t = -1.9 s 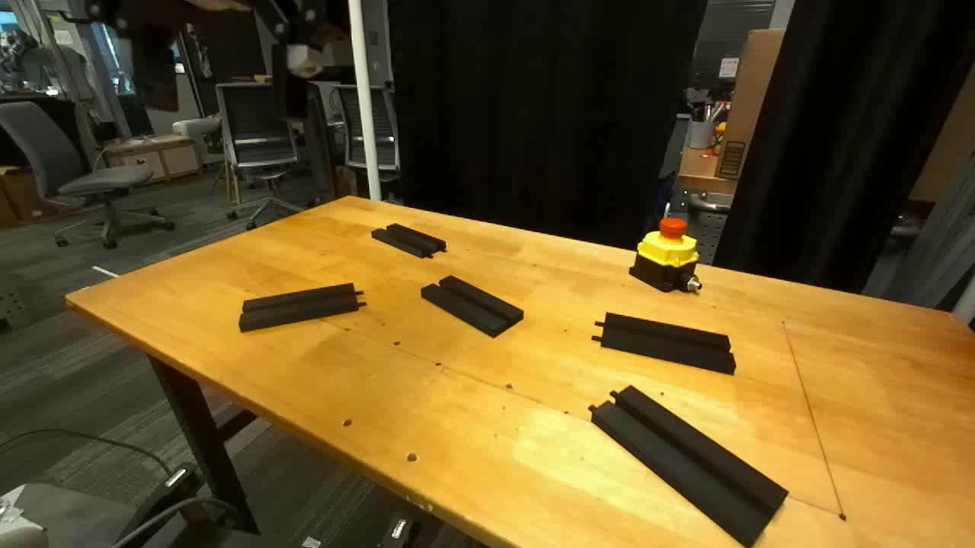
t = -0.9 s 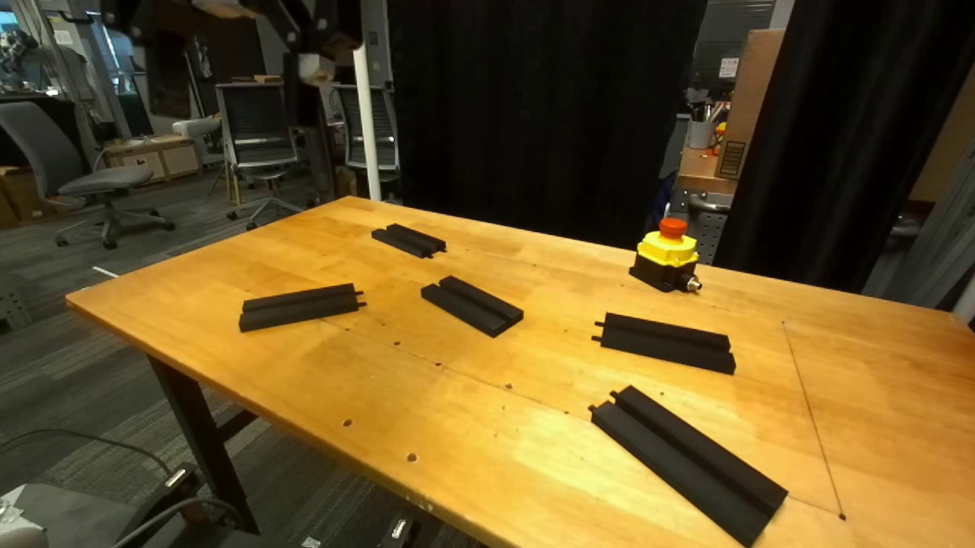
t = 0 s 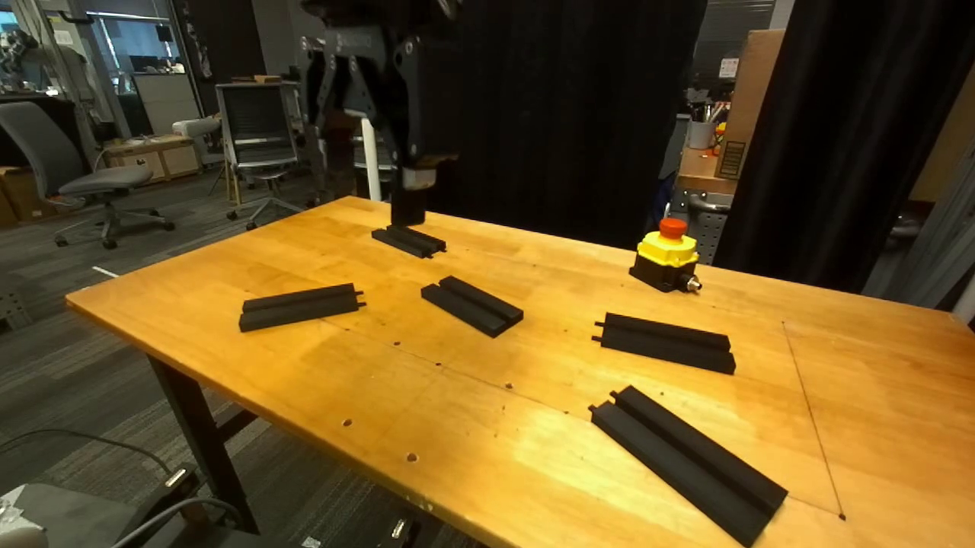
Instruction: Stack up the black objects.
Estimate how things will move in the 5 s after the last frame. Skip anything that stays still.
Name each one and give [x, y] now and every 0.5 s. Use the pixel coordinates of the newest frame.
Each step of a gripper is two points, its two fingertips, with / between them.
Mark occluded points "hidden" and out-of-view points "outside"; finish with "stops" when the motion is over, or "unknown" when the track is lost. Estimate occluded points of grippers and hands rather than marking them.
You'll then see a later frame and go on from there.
gripper: [413, 222]/[349, 193] [429, 280]/[402, 230] [445, 303]/[451, 249] [502, 332]/[530, 273] [535, 354]/[586, 305] [593, 395]/[663, 354] [609, 426]/[678, 386] [634, 395]/[695, 357] [638, 431]/[696, 396] [631, 466]/[687, 431] [641, 461]/[683, 431]

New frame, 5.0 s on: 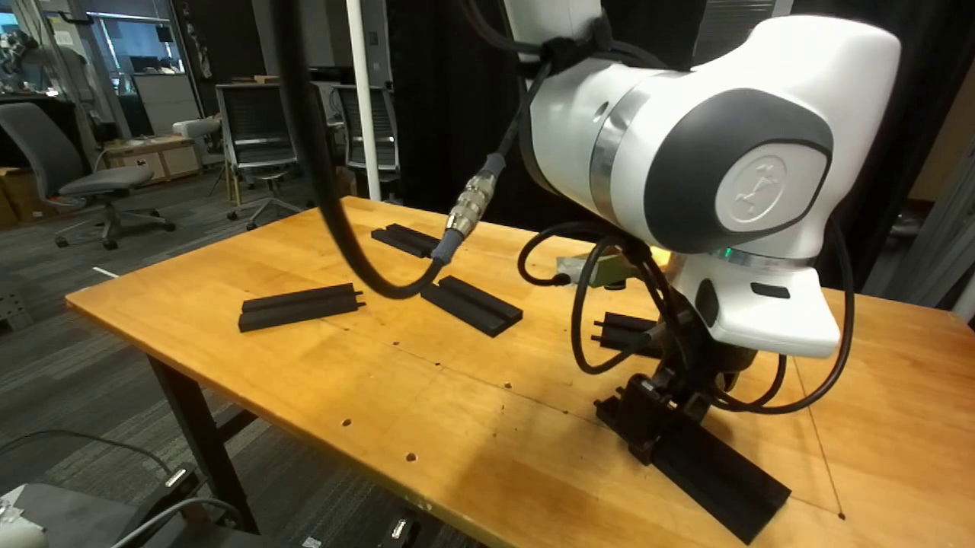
black track piece: [692, 457] [702, 420] [716, 337] [697, 313] [682, 329] [679, 330] [675, 330] stops
gripper: [641, 461]/[683, 431] [656, 428]/[687, 398] [689, 348]/[704, 317] [675, 324]/[679, 292] [666, 347]/[662, 314] [666, 350]/[658, 317] [660, 349]/[654, 317] [658, 347]/[654, 316] [655, 347]/[652, 316] [649, 358]/[646, 319] [644, 367]/[641, 327]

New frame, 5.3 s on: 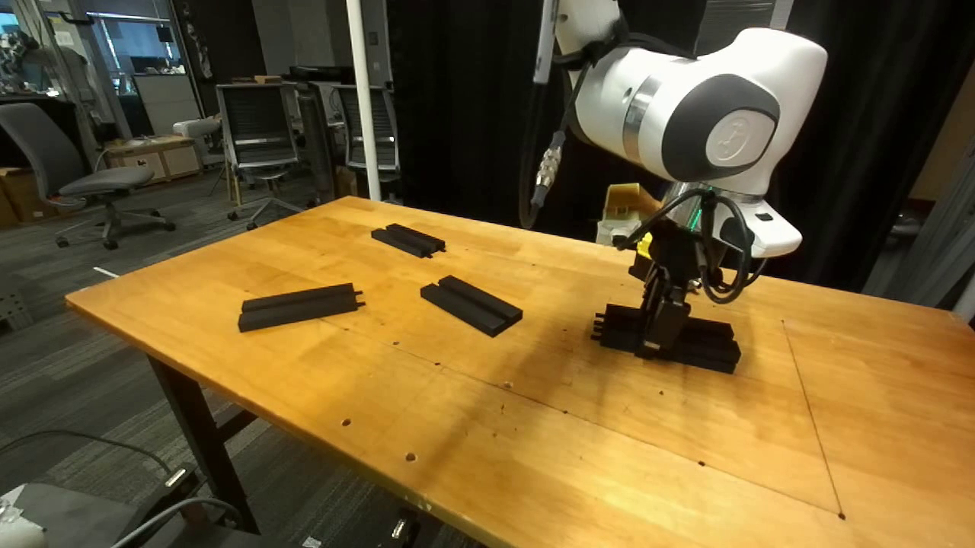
black track piece: [669, 333] [624, 315] [579, 296] [511, 276] [472, 277] stops
black track piece: [666, 342] [621, 325] [576, 307] [508, 285] [470, 286] [468, 297] stops
gripper: [644, 359]/[643, 328] [634, 352]/[633, 325] [558, 318]/[563, 295] [486, 292]/[501, 273] [444, 291]/[465, 272] [439, 302]/[465, 282] [440, 302]/[467, 282] [443, 300]/[470, 280] [449, 296]/[477, 278] [441, 299]/[473, 279] [433, 293]/[466, 270]

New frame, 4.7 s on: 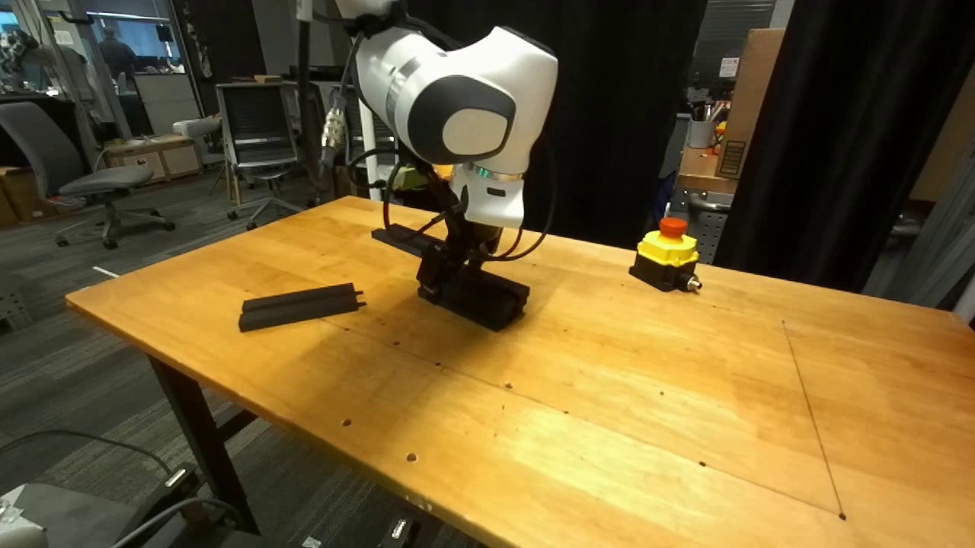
gripper: [433, 301]/[469, 279] [428, 268]/[459, 245] [421, 218]/[444, 196] [428, 223]/[450, 203] [409, 230]/[432, 212] [377, 232]/[404, 218] [369, 236]/[400, 223] [376, 236]/[407, 222] [386, 233]/[418, 219] [396, 244]/[428, 231] [404, 248]/[428, 239]

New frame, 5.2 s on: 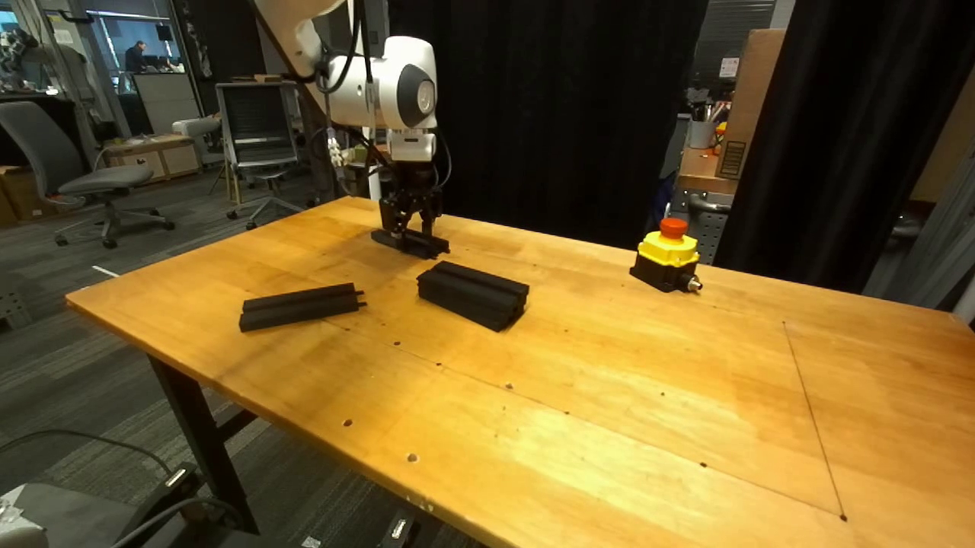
black track piece: [411, 242] [434, 235] [457, 238] [470, 256] [480, 272] [480, 271] [470, 266] [460, 267] stops
gripper: [404, 249]/[427, 240] [431, 243]/[451, 233] [460, 248]/[475, 236] [472, 270]/[486, 253] [481, 287]/[496, 267] [482, 287]/[498, 267] [471, 278]/[489, 258] [454, 279]/[477, 260] [451, 286]/[474, 267] stops

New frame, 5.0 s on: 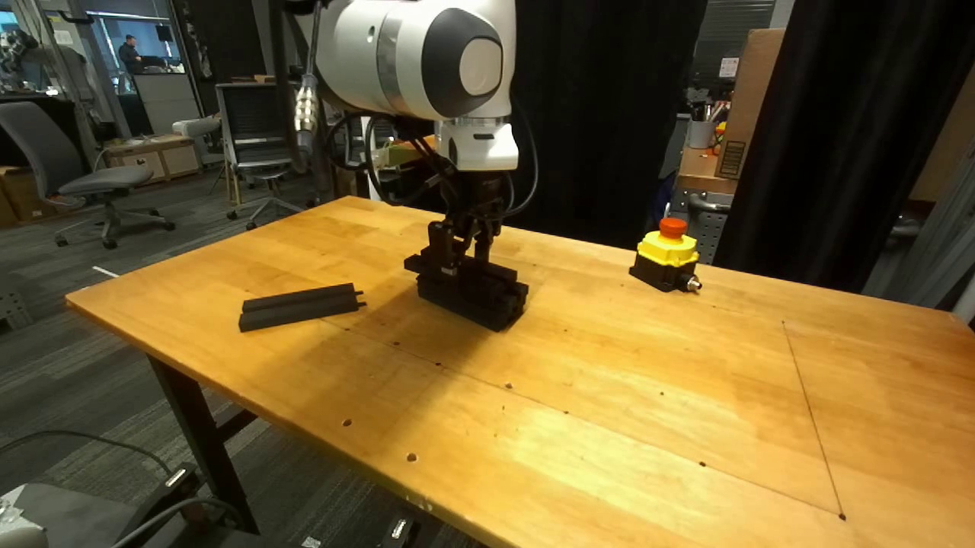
gripper: [456, 286]/[480, 267] [467, 287]/[491, 268] [473, 285]/[495, 266] [471, 289]/[493, 270] [469, 291]/[490, 272] [463, 287]/[490, 261] [424, 249]/[437, 224] [324, 246]/[325, 222] [281, 291]/[267, 266] [296, 315]/[275, 288] [300, 311]/[283, 282]

